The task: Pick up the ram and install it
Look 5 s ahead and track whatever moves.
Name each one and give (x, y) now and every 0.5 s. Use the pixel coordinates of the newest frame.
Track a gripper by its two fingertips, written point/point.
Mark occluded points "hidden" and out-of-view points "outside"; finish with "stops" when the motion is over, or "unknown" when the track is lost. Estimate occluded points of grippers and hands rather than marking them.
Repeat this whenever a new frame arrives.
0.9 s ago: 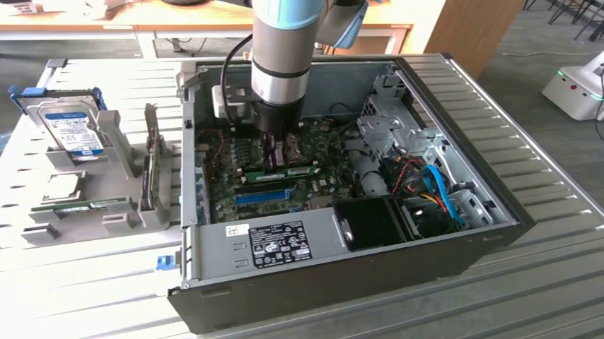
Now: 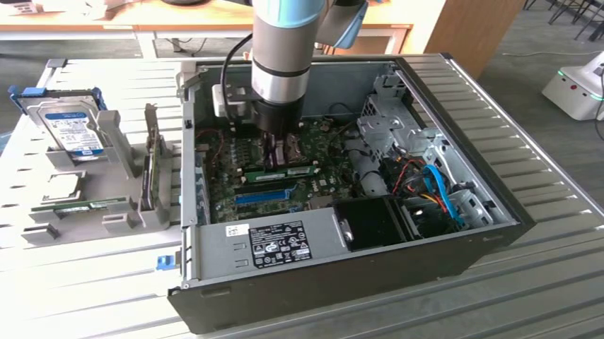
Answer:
robot gripper: (276, 171)/(275, 167) (276, 168)/(275, 164) (276, 165)/(275, 160) (276, 160)/(275, 155) (276, 156)/(275, 152) (276, 153)/(275, 148) (276, 150)/(275, 146) (276, 148)/(275, 144) (276, 146)/(275, 141) stops

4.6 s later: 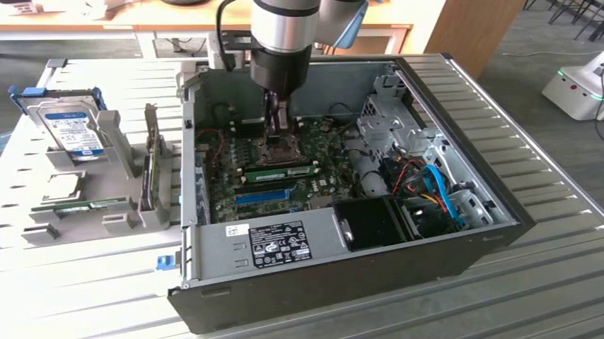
robot gripper: (276, 142)/(275, 137) (276, 142)/(275, 137) (276, 141)/(275, 136) (276, 139)/(275, 135) (276, 137)/(275, 132) (276, 135)/(275, 130) (276, 133)/(275, 128) (280, 132)/(279, 127) (285, 131)/(284, 127) (290, 131)/(289, 126) (295, 131)/(294, 126)

